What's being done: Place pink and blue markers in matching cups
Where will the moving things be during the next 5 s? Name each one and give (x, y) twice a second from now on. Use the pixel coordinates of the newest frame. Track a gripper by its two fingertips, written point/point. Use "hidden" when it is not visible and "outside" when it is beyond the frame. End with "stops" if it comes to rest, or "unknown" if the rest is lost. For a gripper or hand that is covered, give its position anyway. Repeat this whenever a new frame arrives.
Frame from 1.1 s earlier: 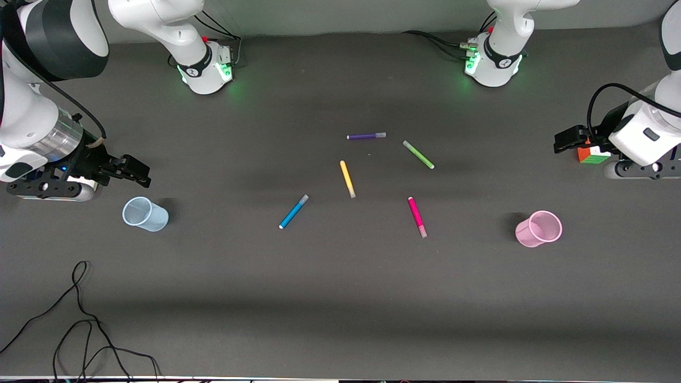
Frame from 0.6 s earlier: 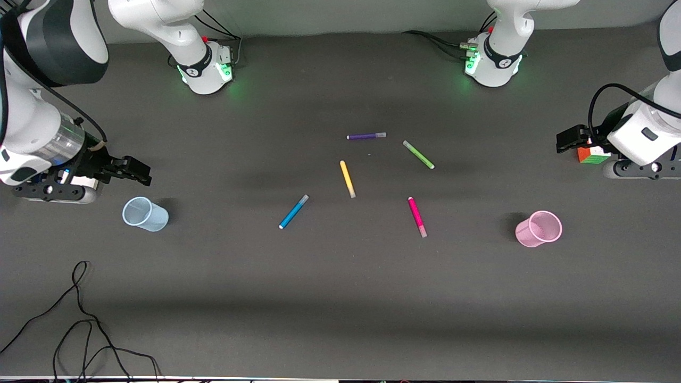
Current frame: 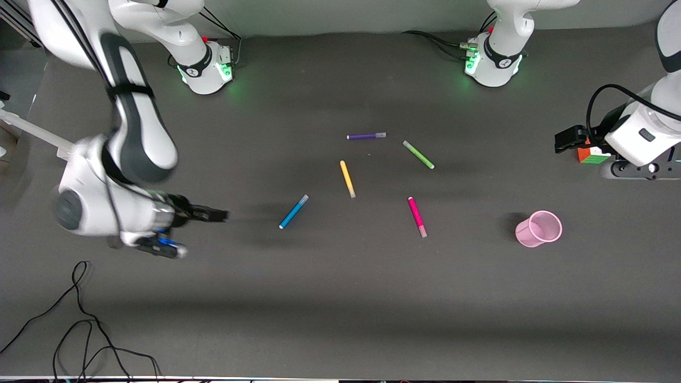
blue marker: (294, 212) (294, 212) (294, 212) (293, 212) (284, 214) (250, 212) (188, 205) (145, 195) (137, 202) (125, 210) (122, 213)
pink marker: (417, 217) (417, 217) (417, 217) (417, 217) (417, 217) (417, 217) (418, 217) (436, 212) (490, 195) (544, 178) (569, 177)
robot's left gripper: (558, 149)/(601, 150) (500, 148)/(540, 141) (434, 155)/(470, 145) (416, 181)/(448, 173) (405, 203)/(433, 195) (404, 209)/(429, 202) (409, 209)/(423, 205) (414, 209)/(419, 207) (458, 195)/(463, 193) (550, 164)/(557, 163) (566, 164)/(573, 164)
robot's right gripper: (197, 208)/(224, 213) (269, 214)/(289, 231) (274, 219)/(292, 237) (282, 222)/(288, 228) (277, 224)/(280, 227) (241, 224)/(245, 227) (173, 217)/(179, 219) (125, 200)/(131, 201) (111, 212)/(118, 211) (102, 219)/(109, 218) (109, 222)/(115, 221)

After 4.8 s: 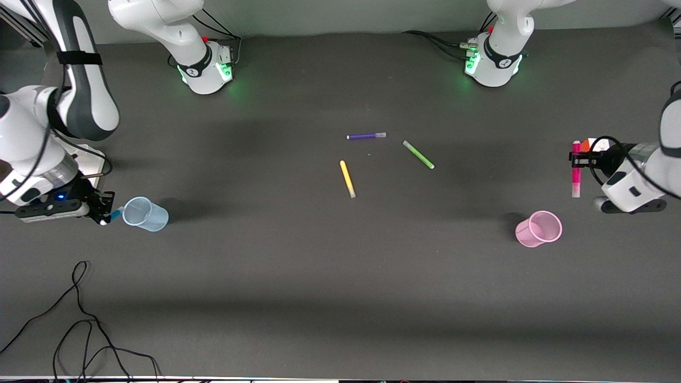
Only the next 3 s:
blue marker: (116, 214) (131, 213) (139, 213) (143, 214) stops
pink marker: (576, 169) (560, 188) (551, 205) (545, 212) (539, 222) stops
robot's left gripper: (572, 156)/(578, 156) (557, 177)/(563, 176) (549, 194)/(555, 194) (544, 201)/(550, 201) (542, 205)/(563, 206) (574, 201)/(613, 203) (581, 174)/(624, 177)
robot's right gripper: (102, 221)/(108, 220) (118, 220)/(124, 219) (113, 220)/(136, 216) (92, 211)/(127, 205) (83, 178)/(123, 172) (68, 155)/(110, 149) (73, 156)/(115, 150)

